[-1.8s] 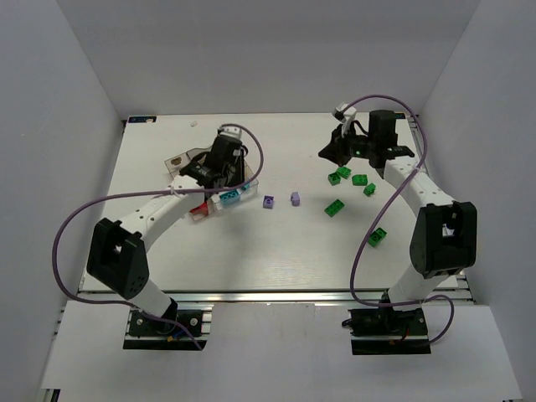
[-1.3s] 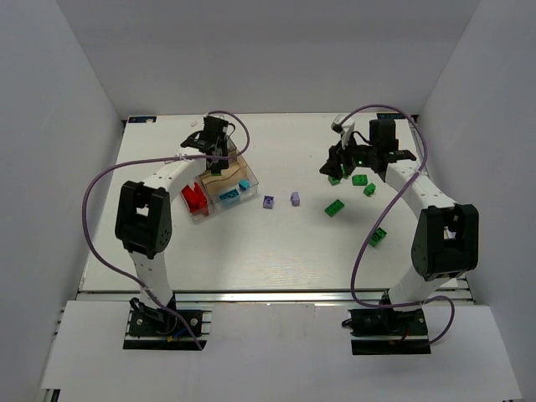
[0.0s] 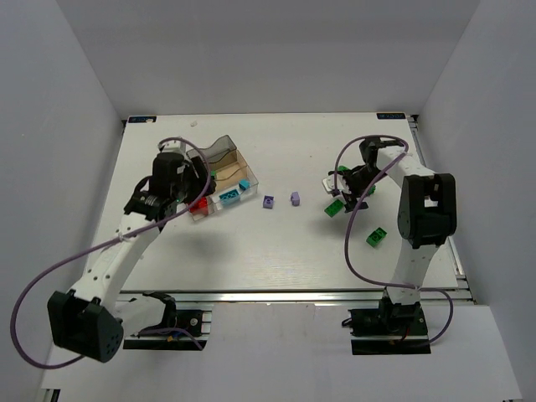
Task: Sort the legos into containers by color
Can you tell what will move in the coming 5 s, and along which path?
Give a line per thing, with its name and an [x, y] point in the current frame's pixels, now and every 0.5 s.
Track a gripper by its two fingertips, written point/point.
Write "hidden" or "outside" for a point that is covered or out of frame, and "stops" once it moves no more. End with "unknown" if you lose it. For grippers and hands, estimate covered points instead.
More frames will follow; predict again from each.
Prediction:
long green brick: [334, 208] [334, 208] [334, 208] [331, 205] [310, 181] [234, 163] [230, 173] stops
robot's left gripper: [195, 188]/[214, 182] [189, 205]/[207, 197] [186, 211]/[204, 203] [185, 213]/[203, 204] [184, 212]/[202, 203] [183, 209]/[200, 199] [185, 213]/[202, 203] [206, 205]/[208, 204] [215, 205]/[225, 201] stops
robot's right gripper: [345, 212]/[334, 191] [337, 215]/[327, 202] [335, 213]/[331, 207] [336, 215]/[330, 207] [308, 188]/[305, 180] [225, 164]/[225, 155] [216, 165]/[219, 146] [276, 134]/[277, 133] [367, 237]/[360, 213] [380, 254]/[371, 230] [378, 239]/[374, 228]

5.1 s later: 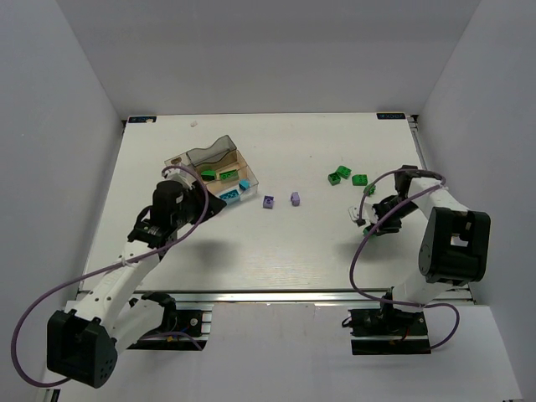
flat green plate: [372, 229] [324, 205] [278, 179] [272, 166] [270, 164] [268, 165] [267, 163] [257, 165] [246, 167] [239, 168] [232, 168]
small green brick: hidden hidden [275, 170] [269, 155] [268, 153] [267, 154] [270, 151] [277, 145] [276, 146] [274, 149] [271, 151]
robot's left gripper: [215, 208]/[225, 203] [232, 198]/[242, 194] [249, 162]/[260, 161] [247, 160]/[259, 160] [252, 156]/[263, 156] [260, 157]/[266, 157] [264, 157]/[267, 157] [254, 159]/[258, 159] [213, 153]/[220, 150] [213, 154]/[219, 150] [209, 156]/[223, 149]
robot's right gripper: [377, 235]/[374, 226] [332, 186]/[331, 177] [276, 178]/[276, 177] [273, 161]/[272, 160] [271, 160]/[270, 159] [269, 161]/[268, 161] [270, 159]/[269, 159] [278, 152]/[277, 151] [278, 151]/[279, 148] [284, 164]/[286, 159] [272, 159]/[275, 154]

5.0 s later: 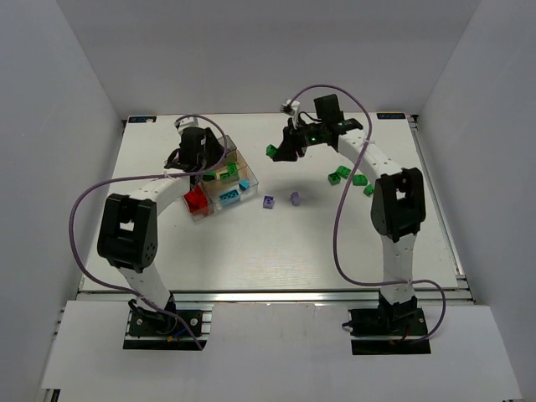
small green brick: [272, 151] [240, 155] [231, 162] [231, 163] [231, 163] [231, 163] [231, 163] [231, 163] [231, 163] hidden hidden
wide green brick: [359, 179] hidden [359, 179] hidden [359, 179] [359, 179] [359, 179] hidden [254, 162] [222, 161] [215, 173]
robot's left gripper: [209, 156]/[223, 149] [184, 160]/[202, 150] [173, 188]/[192, 177] [208, 182]/[208, 182] [223, 188]/[234, 185] [225, 190]/[236, 186] [226, 190]/[236, 186] [226, 192]/[236, 187] [212, 193]/[224, 188] [204, 198]/[218, 193] [216, 188]/[225, 186]
robot's right gripper: [272, 159]/[275, 154] [235, 166]/[237, 159] [230, 169]/[237, 154] [268, 124]/[268, 124] [339, 161]/[360, 154] [360, 185]/[367, 171] [356, 187]/[360, 173] [353, 184]/[354, 176] [239, 163]/[240, 156] [218, 160]/[223, 152] [227, 160]/[231, 155]

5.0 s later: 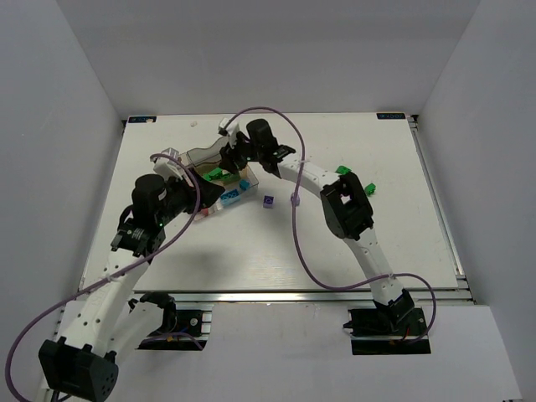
small green brick: [369, 189] [369, 189] [369, 189] [370, 189] [370, 189] hidden hidden [224, 171] hidden [224, 173] [224, 173]
robot's left gripper: [211, 191]/[224, 188] [265, 172]/[275, 170] [299, 187]/[313, 188] [293, 192]/[308, 193] [291, 189]/[306, 190] [255, 172]/[273, 173] [209, 182]/[231, 178] [214, 184]/[233, 182] [285, 172]/[300, 175] [315, 192]/[332, 194] [324, 182]/[341, 186]
robot's right gripper: [220, 164]/[226, 154] [330, 121]/[345, 113] [365, 185]/[384, 176] [364, 193]/[380, 185] [364, 191]/[371, 187] [277, 150]/[280, 143] [221, 164]/[225, 157] [219, 161]/[227, 149] [325, 119]/[342, 112] [359, 148]/[377, 147] [358, 157]/[375, 158]

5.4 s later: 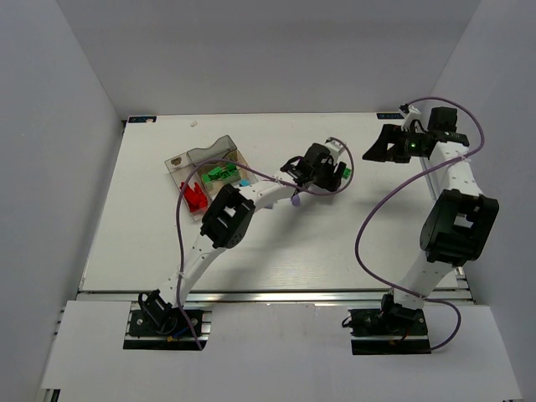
green square brick: [343, 172] [343, 172] [343, 172] [343, 172] [343, 172] [343, 172] [320, 168] [276, 160] [232, 153] [219, 158] [216, 171]
robot's left gripper: [325, 176]/[340, 184] [331, 176]/[338, 180] [320, 179]/[327, 184] [251, 135]/[262, 135] [213, 171]/[222, 169] [205, 176]/[224, 171] [196, 158]/[215, 151] [195, 184]/[212, 176] [183, 193]/[202, 182] [181, 203]/[201, 192] [191, 198]/[200, 193]
robot's right gripper: [363, 157]/[380, 158] [366, 156]/[382, 158] [366, 172]/[382, 168] [354, 185]/[366, 171] [339, 174]/[351, 158] [336, 174]/[347, 157] [339, 178]/[347, 165] [322, 167]/[325, 161] [224, 155]/[227, 148] [219, 161]/[225, 151] [232, 165]/[235, 158]

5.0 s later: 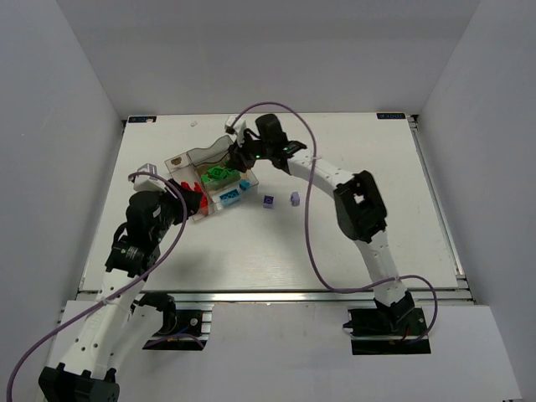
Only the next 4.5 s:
light purple brick: [295, 199] hidden [295, 199] [282, 180] [261, 149] [240, 117] [214, 135] [209, 141] [206, 152] hidden
robot's left gripper: [188, 199]/[201, 193] [215, 202]/[226, 196] [224, 200]/[237, 193] [225, 202]/[238, 195] [223, 204]/[236, 197] [205, 204]/[220, 197] [194, 208]/[211, 200] [193, 208]/[211, 200] [196, 203]/[212, 195] [242, 197]/[253, 194]
robot's right gripper: [228, 165]/[233, 156] [291, 200]/[293, 178] [288, 194]/[298, 181] [294, 202]/[305, 194] [293, 198]/[297, 194] [236, 122]/[240, 116] [207, 149]/[211, 144] [208, 147]/[213, 140] [211, 152]/[217, 144] [288, 110]/[304, 98]

